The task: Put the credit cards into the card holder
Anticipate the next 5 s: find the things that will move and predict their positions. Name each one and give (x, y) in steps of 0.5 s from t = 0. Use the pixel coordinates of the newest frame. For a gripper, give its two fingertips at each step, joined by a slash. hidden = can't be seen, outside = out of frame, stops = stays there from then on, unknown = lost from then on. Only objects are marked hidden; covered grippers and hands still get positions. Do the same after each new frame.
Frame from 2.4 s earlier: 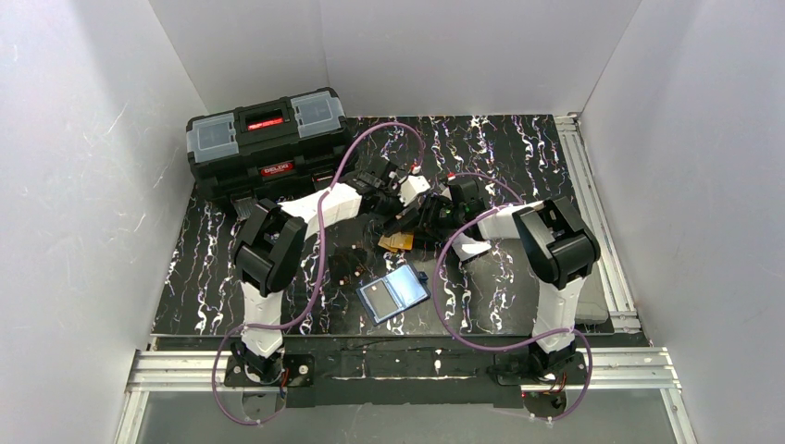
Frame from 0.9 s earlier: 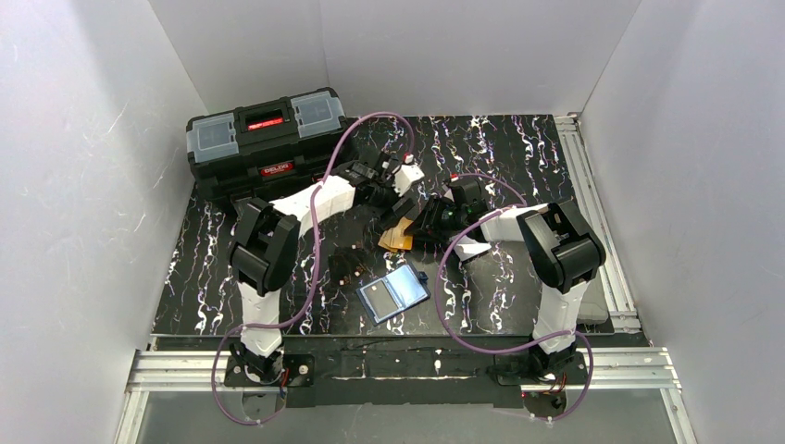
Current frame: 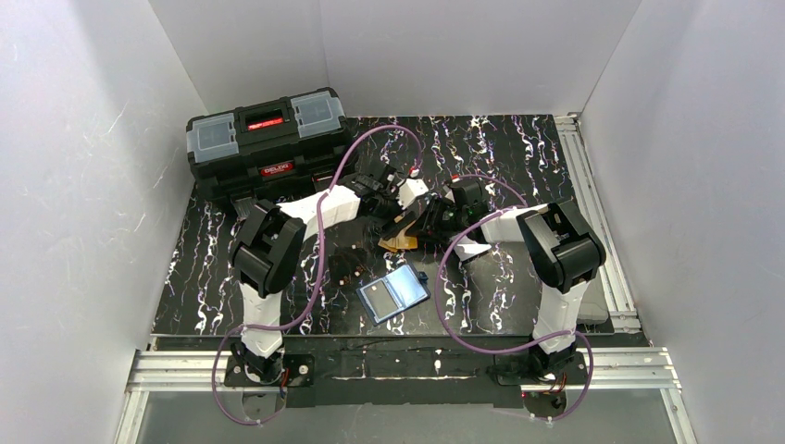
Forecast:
orange credit card: (402, 239) (404, 239) (408, 239) (412, 238) (411, 227) (406, 217) (402, 218) (401, 217) (400, 215) (399, 217) (397, 208)
orange credit card: (400, 238) (401, 237) (402, 236) (401, 233) (400, 229) (400, 223) (399, 221) (398, 218) (398, 216) (397, 217) (396, 208)
left gripper: (384, 235)/(408, 223) (385, 236)/(410, 222) (385, 237)/(412, 222) (369, 234)/(396, 222) (361, 227)/(388, 220) (373, 218)/(392, 208) (386, 213)/(392, 203) (387, 215)/(391, 204) (388, 219)/(391, 203) (388, 212)/(392, 210) (389, 205)/(392, 203)
right gripper: (410, 231)/(416, 238) (411, 233)/(418, 241) (416, 235)/(422, 243) (416, 236)/(421, 241) (414, 227)/(417, 230) (408, 217)/(411, 221) (403, 218)/(405, 222) (401, 217)/(404, 221) stops

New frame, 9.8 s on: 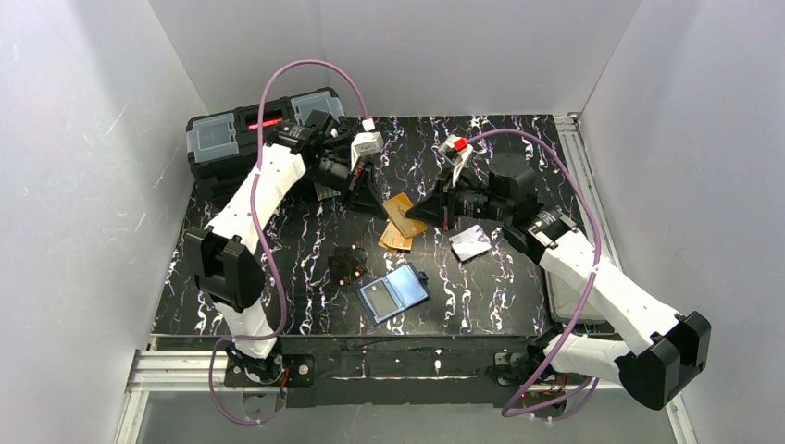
orange credit card: (406, 215) (408, 219) (418, 203) (429, 221) (430, 238) (428, 262) (427, 277) (428, 280) (428, 283) (424, 284) (414, 285)
left gripper: (384, 217)/(386, 213) (386, 223)/(390, 219) (373, 219)/(375, 214) (378, 212)/(381, 207) (380, 223)/(388, 218) (355, 239)/(381, 235) (335, 279)/(361, 274) (335, 300)/(364, 294) (342, 302)/(369, 298) stops
right gripper: (406, 212)/(408, 216) (410, 215)/(412, 218) (419, 201)/(422, 205) (429, 218)/(431, 222) (430, 236)/(433, 240) (428, 260)/(430, 263) (426, 273)/(430, 277) (427, 277)/(430, 280) (426, 279)/(429, 283) (421, 280)/(424, 284) (410, 280)/(414, 284)

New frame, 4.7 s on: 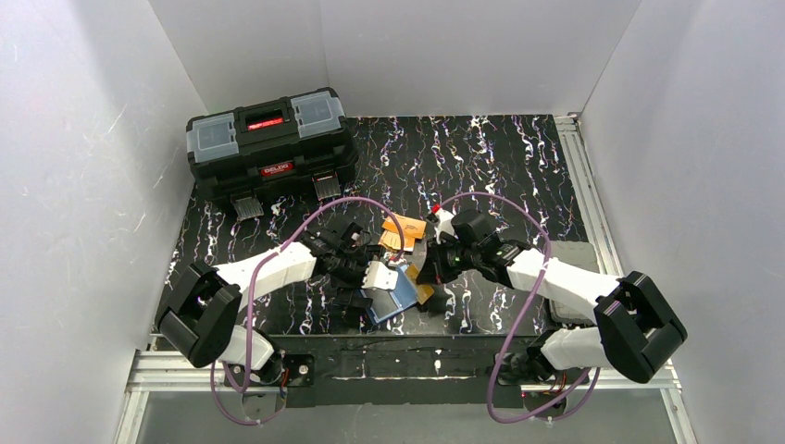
orange credit card: (421, 283) (408, 286) (399, 289) (399, 289) (404, 287) stops
left gripper: (343, 307)/(370, 302) (349, 298)/(370, 297) (355, 292)/(370, 293) (360, 294)/(373, 295) (363, 300)/(373, 303) (364, 304)/(374, 306) (365, 308)/(375, 309) (366, 307)/(377, 305) (368, 306)/(379, 302) stops
right gripper: (417, 280)/(421, 283) (404, 281)/(408, 285) (396, 283)/(399, 287) (396, 283)/(399, 287) (398, 280)/(401, 284) (399, 281)/(402, 285) (398, 282)/(401, 286) (397, 282)/(401, 286) (400, 281)/(403, 285) stops

